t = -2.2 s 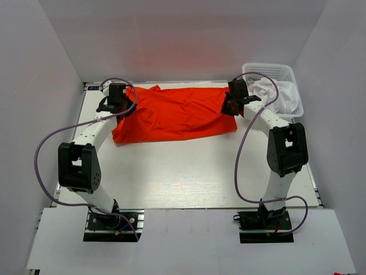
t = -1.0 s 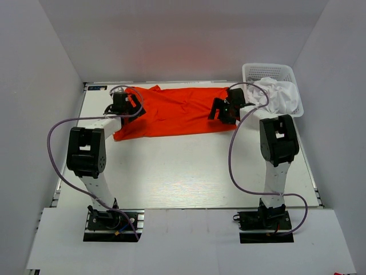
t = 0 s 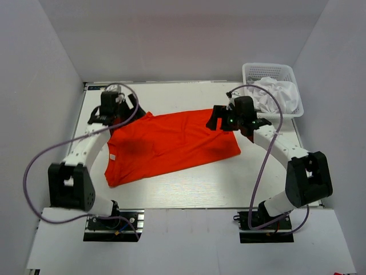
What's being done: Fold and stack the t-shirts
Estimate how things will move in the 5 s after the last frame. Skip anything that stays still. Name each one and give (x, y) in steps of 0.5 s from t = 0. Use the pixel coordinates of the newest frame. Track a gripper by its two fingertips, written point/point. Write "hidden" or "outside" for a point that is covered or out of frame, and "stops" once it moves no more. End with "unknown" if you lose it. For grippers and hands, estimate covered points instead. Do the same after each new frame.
red t-shirt: (169, 144) (169, 144) (170, 142) (172, 140) (171, 139) (169, 140) (169, 140) (169, 140) (168, 139) (167, 136) (168, 133)
robot's left gripper: (130, 121)/(145, 114) (142, 109)/(154, 108) (148, 114)/(148, 114) (151, 108)/(156, 109) (122, 104)/(139, 103) (113, 113)/(126, 114) (119, 115)/(126, 115) (124, 115)/(124, 115) (121, 111)/(121, 111) (116, 105)/(116, 105) (110, 107)/(110, 107)
robot's right gripper: (207, 125)/(221, 126) (209, 111)/(224, 111) (212, 109)/(227, 109) (211, 119)/(225, 120) (211, 117)/(225, 118) (211, 114)/(226, 115) (212, 113)/(227, 114) (213, 105)/(227, 106) (219, 104)/(220, 104) (224, 101)/(224, 101) (231, 94)/(231, 94)

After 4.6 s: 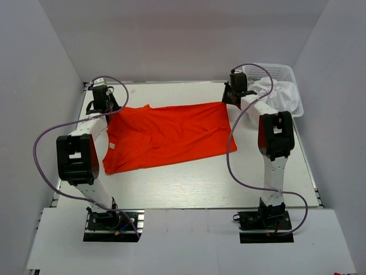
robot's left gripper: (115, 106)/(115, 106) (110, 107)/(110, 107) (113, 126)/(113, 126) (105, 146)/(117, 133) (117, 117)/(131, 108) (125, 126)/(138, 121) (136, 123)/(136, 123) (133, 115)/(133, 114) (129, 115)/(139, 112) (131, 113)/(136, 112) (133, 108)/(133, 108)
robot's right gripper: (225, 99)/(225, 99) (230, 95)/(230, 95) (230, 107)/(230, 107) (225, 120)/(240, 123) (215, 115)/(230, 116) (214, 115)/(228, 115) (213, 116)/(228, 117) stops

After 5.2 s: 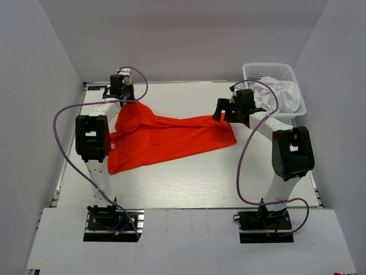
robot's left gripper: (134, 97)/(134, 97) (136, 99)/(136, 99) (139, 120)/(139, 120) (130, 167)/(144, 157) (134, 142)/(148, 133) (152, 151)/(165, 145) (164, 155)/(178, 152) (148, 146)/(165, 143) (125, 142)/(140, 133) (121, 139)/(134, 129) (123, 135)/(136, 125)
robot's right gripper: (213, 118)/(228, 119) (212, 121)/(226, 122) (213, 121)/(227, 122) (212, 122)/(226, 122) (210, 124)/(224, 124) (211, 122)/(225, 122) (211, 122)/(225, 123) (210, 122)/(225, 122) (190, 119)/(205, 115) (181, 134)/(195, 129) (193, 135)/(208, 130)

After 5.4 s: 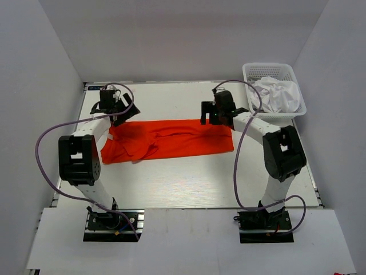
red t-shirt: (166, 140) (165, 135) (170, 129) (170, 128) (169, 128) (169, 128) (169, 128) (169, 128) (169, 128) (169, 127) (169, 123)
robot's left gripper: (126, 121)/(139, 112) (134, 132)/(147, 123) (162, 88)/(172, 82) (173, 87)/(183, 82) (166, 68)/(179, 63) (153, 120)/(167, 116) (147, 175)/(159, 170) (150, 178)/(161, 174) (150, 178)/(160, 173) (155, 174)/(155, 174) (153, 164)/(153, 164)
robot's right gripper: (201, 121)/(217, 121) (206, 131)/(220, 133) (170, 176)/(180, 166) (168, 187)/(174, 173) (169, 184)/(177, 169) (180, 175)/(192, 165) (181, 183)/(192, 173) (181, 180)/(192, 171) (181, 178)/(192, 170) (182, 176)/(182, 176) (184, 165)/(184, 165)

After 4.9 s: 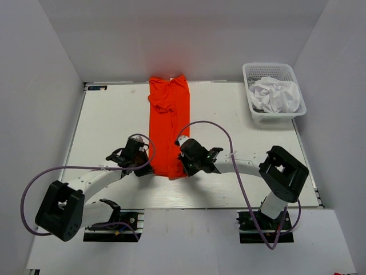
red t-shirt: (169, 127) (169, 115) (169, 110) stops
robot's left gripper: (153, 171)/(153, 171) (153, 140)/(153, 140) (154, 115)/(154, 115) (157, 110)/(157, 110) (146, 100)/(161, 93) (132, 131)/(147, 122) (129, 162)/(143, 151) (129, 161)/(144, 150) (134, 144)/(149, 135) (142, 138)/(152, 133) (152, 134)/(153, 134)
robot's right gripper: (185, 171)/(185, 171) (181, 141)/(181, 141) (182, 117)/(182, 117) (183, 114)/(183, 114) (176, 103)/(191, 100) (166, 122)/(178, 116) (158, 123)/(170, 117) (158, 104)/(171, 100) (176, 119)/(190, 116) (181, 133)/(195, 130) (182, 135)/(190, 134)

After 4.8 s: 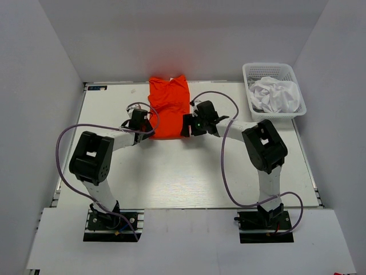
red t-shirt: (169, 108) (170, 108) (170, 108) (170, 108) (171, 117) (177, 135) (178, 138) (178, 136) (178, 133) stops
robot's left gripper: (148, 134)/(153, 132) (151, 136)/(154, 135) (149, 141)/(153, 140) (154, 138)/(154, 138) (154, 148)/(154, 148) (154, 145)/(154, 145) (154, 134)/(154, 134) (156, 119)/(156, 119) (160, 111)/(160, 111) (156, 113)/(170, 108) (161, 109)/(175, 105)
robot's right gripper: (181, 134)/(192, 133) (182, 136)/(190, 134) (184, 139)/(192, 137) (185, 138)/(189, 137) (190, 142)/(190, 142) (197, 153)/(197, 153) (198, 141)/(198, 141) (198, 125)/(198, 125) (198, 119)/(198, 119) (193, 117)/(207, 118) (189, 113)/(202, 112)

